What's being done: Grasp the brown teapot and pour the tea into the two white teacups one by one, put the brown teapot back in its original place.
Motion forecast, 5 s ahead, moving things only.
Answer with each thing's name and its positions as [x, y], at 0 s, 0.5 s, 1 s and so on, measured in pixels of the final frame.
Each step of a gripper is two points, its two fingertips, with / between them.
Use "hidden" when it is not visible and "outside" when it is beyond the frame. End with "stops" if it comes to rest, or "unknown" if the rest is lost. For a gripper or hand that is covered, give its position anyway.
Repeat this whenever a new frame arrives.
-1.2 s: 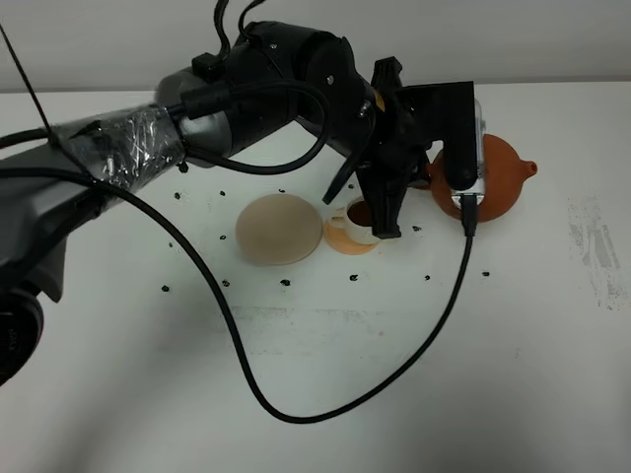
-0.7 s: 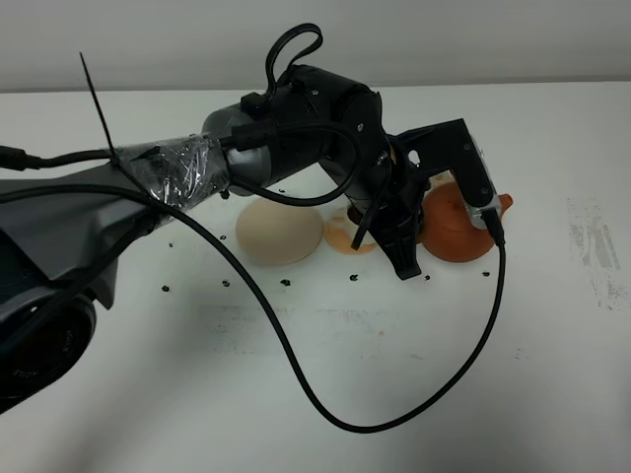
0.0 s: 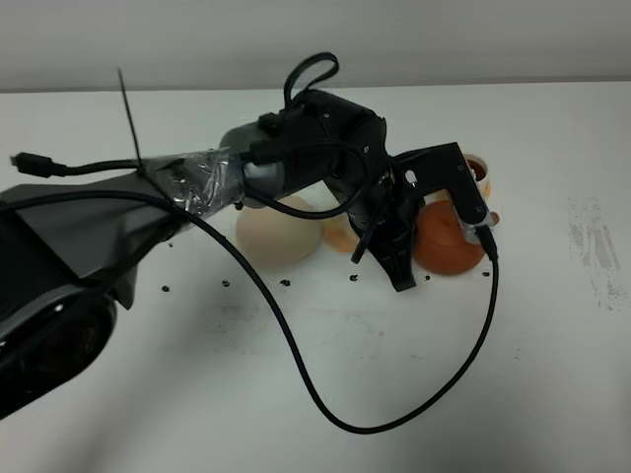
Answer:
brown teapot: [447, 236] [351, 180] [265, 182] [260, 215] [266, 214] [269, 217] stops
black robot gripper: [408, 254]/[403, 243] [314, 206]/[307, 196] [233, 214]/[224, 205] [229, 248]/[220, 240] [235, 248]/[225, 240] [239, 249]/[227, 239] [187, 221]/[169, 203] outside outside outside outside

